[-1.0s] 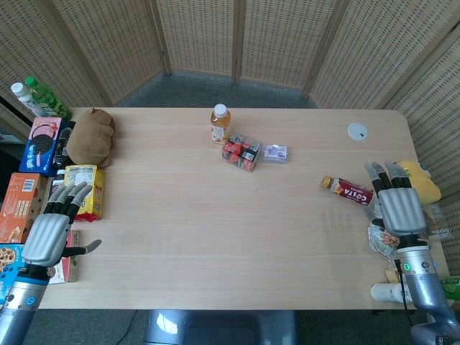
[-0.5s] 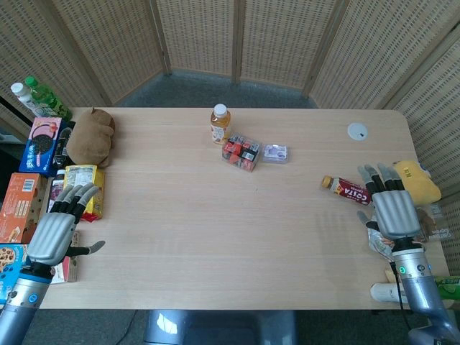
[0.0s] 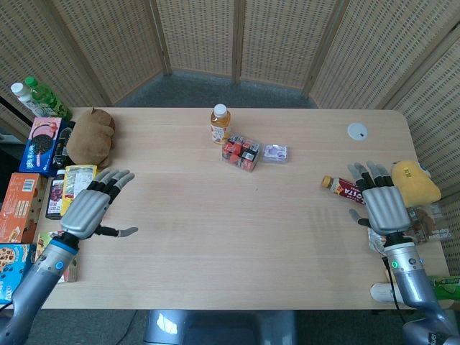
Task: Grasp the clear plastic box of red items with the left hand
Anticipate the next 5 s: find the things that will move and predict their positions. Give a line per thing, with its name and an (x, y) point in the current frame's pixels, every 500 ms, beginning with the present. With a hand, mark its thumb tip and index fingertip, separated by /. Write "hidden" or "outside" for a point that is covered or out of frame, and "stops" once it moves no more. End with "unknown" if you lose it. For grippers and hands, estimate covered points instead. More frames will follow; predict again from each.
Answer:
clear plastic box of red items: (241, 152) (241, 152) (241, 152) (241, 152) (242, 152) (245, 152) (238, 181) (238, 183) (238, 183) (239, 184) (240, 173)
left robot hand: (137, 229)/(134, 175) (168, 207)/(165, 160) (199, 194)/(197, 152) (220, 188)/(217, 148) (235, 187)/(231, 149) (241, 194)/(240, 157) (225, 221)/(232, 180) (227, 212)/(232, 168) (240, 208)/(250, 166) (239, 206)/(254, 168) (236, 191)/(250, 153)
right robot hand: (351, 210)/(350, 165) (353, 208)/(352, 163) (355, 203)/(354, 157) (357, 204)/(355, 158) (362, 206)/(362, 159) (364, 206)/(366, 158) (356, 205)/(355, 155) (358, 206)/(359, 158) (362, 208)/(367, 160) (364, 209)/(373, 160) (363, 209)/(372, 161)

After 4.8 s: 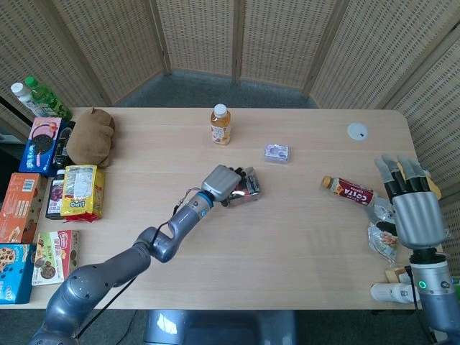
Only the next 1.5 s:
clear plastic box of red items: (240, 186) (240, 154) (235, 122) (216, 98)
left robot hand: (237, 201)/(252, 169) (234, 175)/(248, 129) (226, 150)/(238, 91) (208, 132)/(211, 63)
right robot hand: (367, 208)/(377, 160) (359, 210)/(366, 162) (353, 211)/(358, 165) (354, 212)/(360, 165)

